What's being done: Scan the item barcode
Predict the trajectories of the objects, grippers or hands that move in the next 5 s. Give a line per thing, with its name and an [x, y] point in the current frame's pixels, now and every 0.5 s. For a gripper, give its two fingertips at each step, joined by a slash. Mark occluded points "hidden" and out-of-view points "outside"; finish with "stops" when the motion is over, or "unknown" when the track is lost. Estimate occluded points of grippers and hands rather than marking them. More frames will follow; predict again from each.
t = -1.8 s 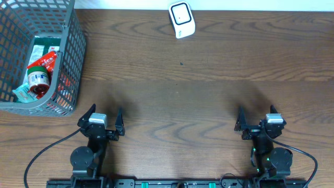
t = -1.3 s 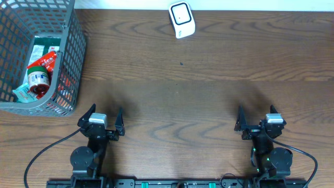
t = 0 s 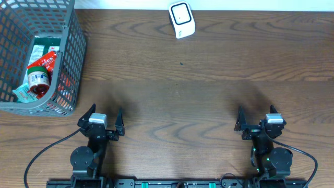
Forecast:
robot's left gripper: [96, 106]/[120, 110] [96, 106]/[120, 110] [96, 106]/[120, 110] [96, 106]/[120, 110] [96, 106]/[120, 110] [87, 114]/[114, 116] [67, 117]/[100, 114] [66, 80]/[98, 76] [22, 65]/[50, 48] [2, 72]/[27, 52] [1, 69]/[27, 50]

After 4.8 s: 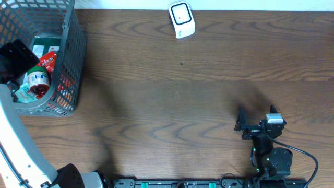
robot's left gripper: [2, 73]/[29, 54] [2, 62]/[27, 45] [8, 60]/[32, 44] [4, 53]/[28, 37] [13, 56]/[35, 42] [18, 61]/[39, 47] [16, 65]/[37, 52] [16, 65]/[37, 52] [16, 64]/[36, 51] [13, 60]/[34, 47] [17, 66]/[39, 54]

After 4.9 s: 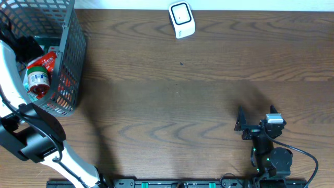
green-lidded jar with white label: [39, 80] [39, 80] [39, 80] hidden [3, 43] [46, 47] [115, 61] [155, 76] [182, 90] stops
robot's left gripper: [16, 65]/[38, 53] [24, 79]/[45, 67] [29, 90]/[48, 78] [31, 87]/[45, 78] [2, 64]/[19, 53] [37, 54]/[57, 45] [107, 71]/[127, 68] [155, 87]/[173, 89] [173, 94]/[190, 97] stops

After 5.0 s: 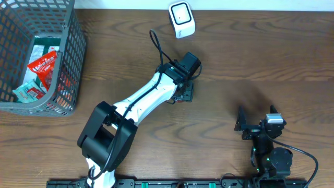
robot's left gripper: [173, 94]/[189, 96] [174, 93]/[189, 95] [173, 96]/[188, 98] [170, 95]/[190, 100] [171, 89]/[190, 97] [173, 86]/[192, 93] [174, 90]/[191, 93] [173, 91]/[193, 94] [164, 70]/[186, 74] [65, 25]/[95, 19] outside/[12, 27]

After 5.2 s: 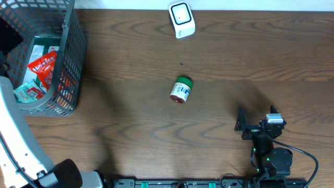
red snack bag: [51, 75] [51, 75] [51, 75] [51, 75] [51, 75] [51, 75] [40, 61] [19, 45] [20, 37] [46, 27] [66, 28]
robot's left gripper: outside/[7, 30] outside/[15, 35] [5, 61]/[29, 45] [29, 72]/[49, 58] [41, 79]/[59, 66] [51, 78]/[57, 73] [43, 65]/[47, 62] [13, 41]/[18, 38] [13, 34]/[19, 30] [49, 25]/[54, 22] [94, 34]/[98, 33]

